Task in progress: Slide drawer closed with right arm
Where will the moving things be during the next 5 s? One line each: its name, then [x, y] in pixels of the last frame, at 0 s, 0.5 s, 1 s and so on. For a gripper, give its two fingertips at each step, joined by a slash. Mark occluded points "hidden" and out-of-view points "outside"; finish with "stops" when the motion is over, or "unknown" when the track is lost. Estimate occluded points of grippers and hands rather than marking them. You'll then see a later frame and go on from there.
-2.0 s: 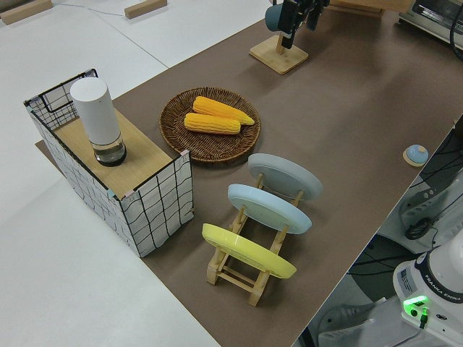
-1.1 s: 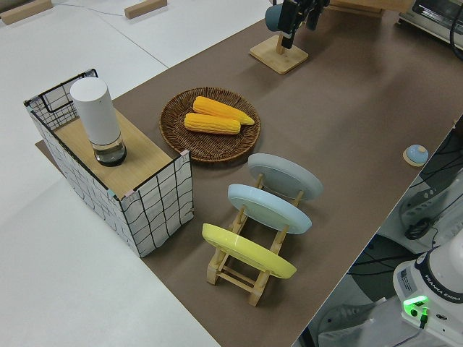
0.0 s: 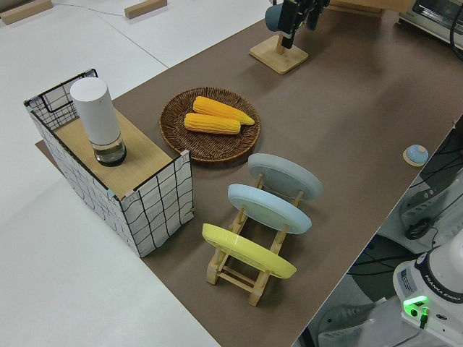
right gripper: outside outside outside outside outside [394, 10]/[397, 11] [388, 14]/[391, 16] [383, 17]/[386, 19] [380, 14]/[383, 16] [378, 11]/[381, 12] [376, 6]/[379, 7]

